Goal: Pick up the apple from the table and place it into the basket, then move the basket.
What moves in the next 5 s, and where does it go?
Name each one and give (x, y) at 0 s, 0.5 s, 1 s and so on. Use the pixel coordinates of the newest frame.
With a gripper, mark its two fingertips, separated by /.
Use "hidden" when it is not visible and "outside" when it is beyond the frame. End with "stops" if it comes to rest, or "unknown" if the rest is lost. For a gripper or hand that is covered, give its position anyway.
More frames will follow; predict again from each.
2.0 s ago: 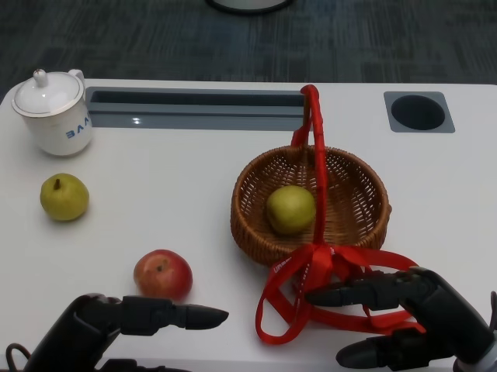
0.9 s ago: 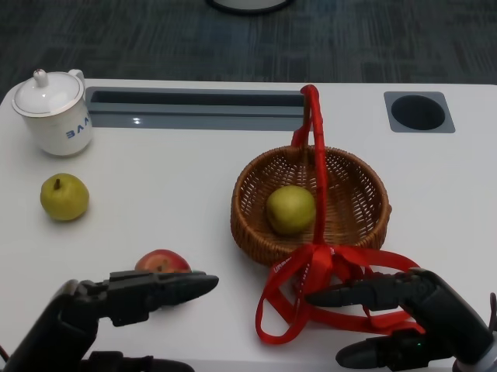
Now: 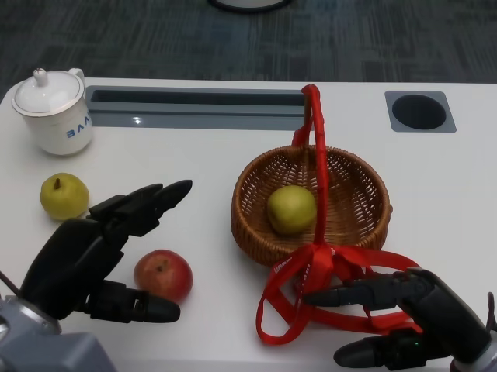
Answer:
red apple: (163, 277) (163, 277) (162, 272) (164, 263) (175, 258) (189, 222) (221, 192) (249, 167) (264, 166) (273, 193) (281, 230)
left gripper: (192, 183)/(180, 313) (203, 215)/(186, 320) (191, 216)/(178, 318) (196, 220)/(186, 298) (211, 215)/(198, 297) (230, 177)/(214, 266) (265, 146)/(243, 238) (297, 122)/(270, 215) (309, 125)/(282, 213) (305, 106)/(282, 212) (286, 92)/(270, 221)
right gripper: (302, 299)/(334, 357) (303, 300)/(334, 359) (306, 305)/(335, 362) (308, 307)/(338, 362) (308, 307)/(339, 359) (308, 305)/(338, 354) (306, 305)/(336, 354) (305, 307)/(335, 356) (306, 311)/(335, 361) (307, 312)/(336, 361) (316, 307)/(345, 357)

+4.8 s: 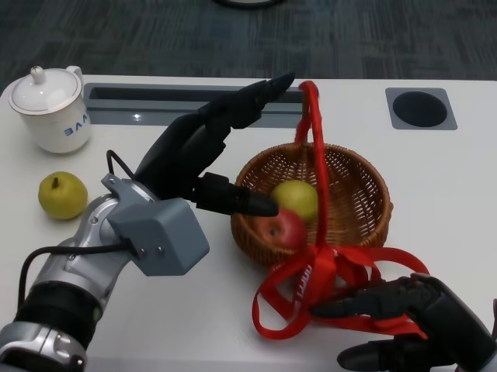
red apple: (280, 230) (283, 230) (287, 230) (290, 230) (291, 230) (292, 230) (292, 230) (301, 234) (321, 251) (319, 285) (300, 220)
wicker basket with red ribbon: (311, 201) (311, 201) (311, 201) (311, 201) (311, 201) (311, 201) (311, 201) (319, 205) (333, 220) (326, 250) (320, 194)
green pear: (294, 203) (301, 203) (308, 203) (315, 202) (316, 202) (316, 202) (316, 202) (317, 204) (328, 210) (323, 241) (323, 187)
left gripper: (294, 76)/(279, 208) (274, 116)/(257, 241) (254, 156)/(235, 274) (235, 195)/(214, 306) (230, 206)/(209, 314) (226, 216)/(205, 322) (226, 219)/(205, 325) (230, 227)/(210, 333) (235, 232)/(216, 340) (233, 230)/(217, 337) (229, 228)/(216, 334)
right gripper: (308, 311)/(337, 360) (328, 301)/(357, 352) (348, 291)/(377, 345) (367, 281)/(398, 338) (363, 245)/(405, 306) (360, 209)/(413, 274) (341, 216)/(402, 270) (338, 218)/(402, 261) (346, 258)/(401, 284) (345, 286)/(392, 302) (339, 221)/(382, 255)

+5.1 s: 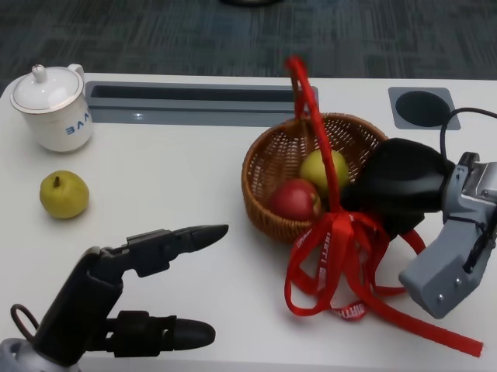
red apple: (296, 202) (324, 161) (354, 140) (379, 128) stops
wicker basket with red ribbon: (319, 178) (353, 141) (386, 124) (412, 116) (412, 125) (412, 133) (409, 140) stops
green pear: (324, 171) (363, 147) hidden hidden (419, 139) (421, 143) (420, 148) stops
left gripper: (228, 228)/(215, 334) (220, 235)/(208, 341) (202, 262)/(188, 357) (187, 287)/(170, 370) (189, 286)/(171, 370) (191, 283)/(173, 370) (194, 282)/(179, 370) (197, 276)/(183, 370) (199, 269)/(186, 370) (198, 259)/(184, 361) (195, 249)/(181, 349)
right gripper: (338, 204)/(380, 243) (354, 161)/(388, 198) (377, 141)/(405, 176) (398, 129)/(420, 164) (405, 132)/(419, 168) (404, 136)/(417, 173) (400, 130)/(409, 175) (402, 115)/(410, 178) (406, 99)/(414, 181) (383, 127)/(402, 214) (354, 167)/(386, 255)

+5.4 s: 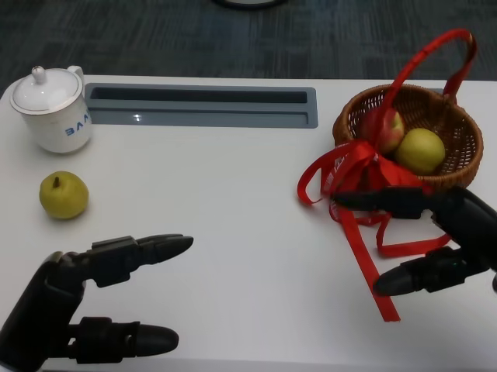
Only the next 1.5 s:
right gripper: (331, 198)/(374, 288) (300, 234)/(341, 314) (281, 258)/(320, 330) (280, 265)/(315, 330)

